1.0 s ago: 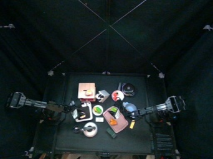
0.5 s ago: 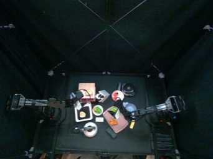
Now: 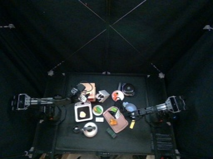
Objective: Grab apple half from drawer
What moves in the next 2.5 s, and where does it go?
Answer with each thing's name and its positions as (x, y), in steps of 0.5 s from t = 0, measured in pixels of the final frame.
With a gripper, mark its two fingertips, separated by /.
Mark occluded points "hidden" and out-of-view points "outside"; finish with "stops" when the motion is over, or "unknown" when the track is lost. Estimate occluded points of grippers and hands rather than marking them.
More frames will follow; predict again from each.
left gripper: (88, 99)/(89, 95) (90, 95)/(90, 91) (91, 95)/(90, 91) (90, 95)/(89, 91) stops

